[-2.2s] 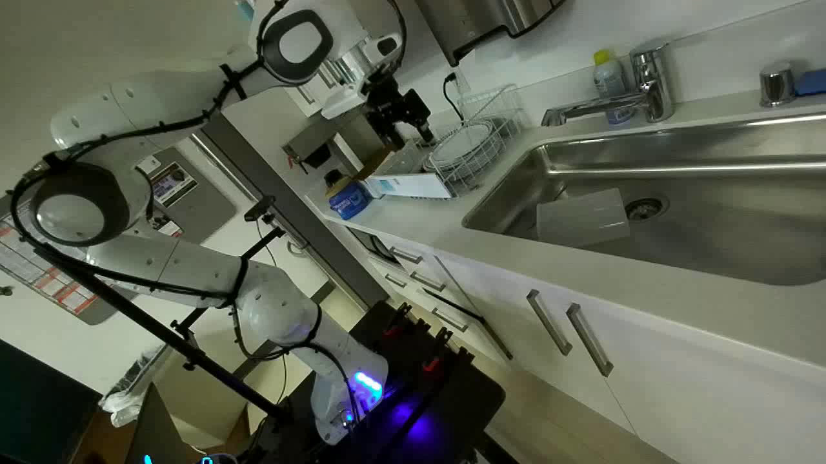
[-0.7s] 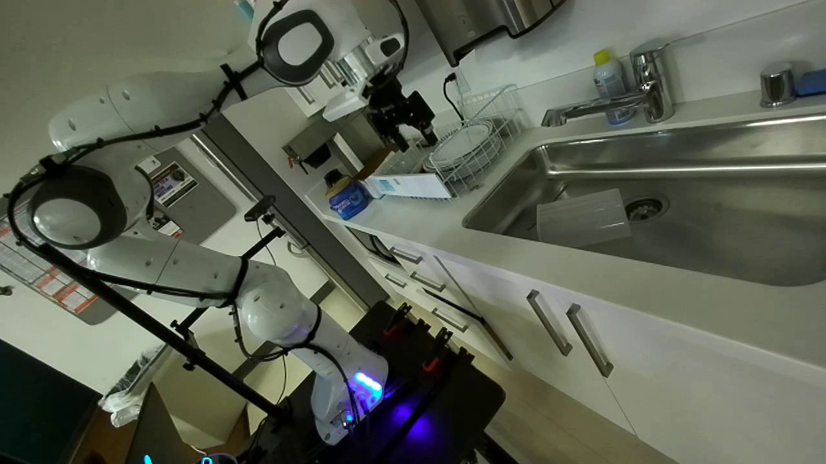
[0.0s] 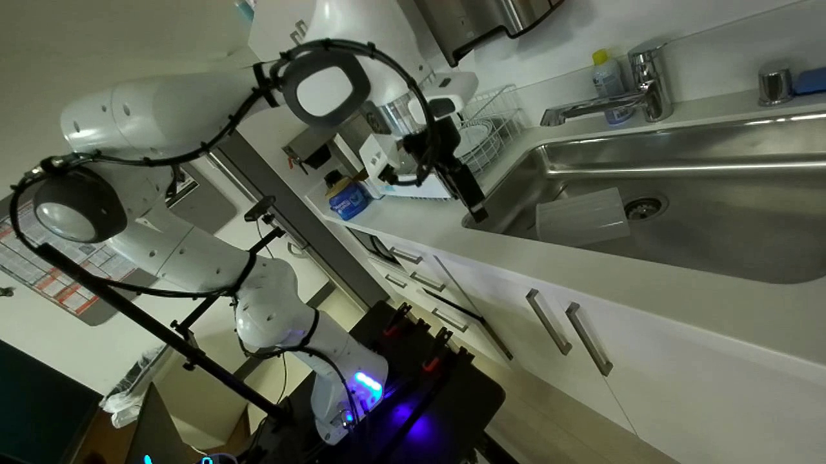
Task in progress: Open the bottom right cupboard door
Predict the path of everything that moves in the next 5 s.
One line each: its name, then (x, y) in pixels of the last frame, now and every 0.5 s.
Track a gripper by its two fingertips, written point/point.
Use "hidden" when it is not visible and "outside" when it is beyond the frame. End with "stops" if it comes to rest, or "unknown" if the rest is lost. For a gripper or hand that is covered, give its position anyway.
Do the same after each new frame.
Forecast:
gripper: (484, 216)/(462, 197) (496, 249)/(480, 221) (497, 269)/(490, 230) (493, 335)/(502, 281) (502, 359)/(524, 314) (503, 342)/(528, 306) (506, 343)/(535, 312) (502, 357)/(540, 343) (511, 353)/(552, 356) (515, 345)/(556, 352) (529, 335)/(569, 340)

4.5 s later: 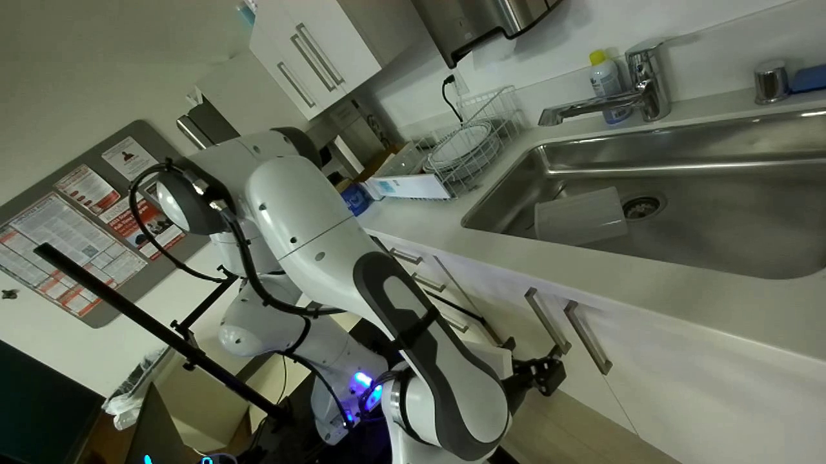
white cupboard door with metal handle: (714, 397) (714, 397) (714, 397) (714, 397) (714, 397) (714, 397) (713, 398) (707, 403) (699, 411) (696, 424) (701, 439)
gripper: (515, 345)/(556, 352) (528, 336)/(568, 341) (541, 329)/(581, 335) (540, 329)/(580, 334) (542, 316)/(581, 320) (558, 312)/(579, 314) (570, 315)/(577, 316) (562, 332)/(570, 332) (553, 356)/(561, 356) (545, 389)/(553, 388) (543, 456)/(553, 456)

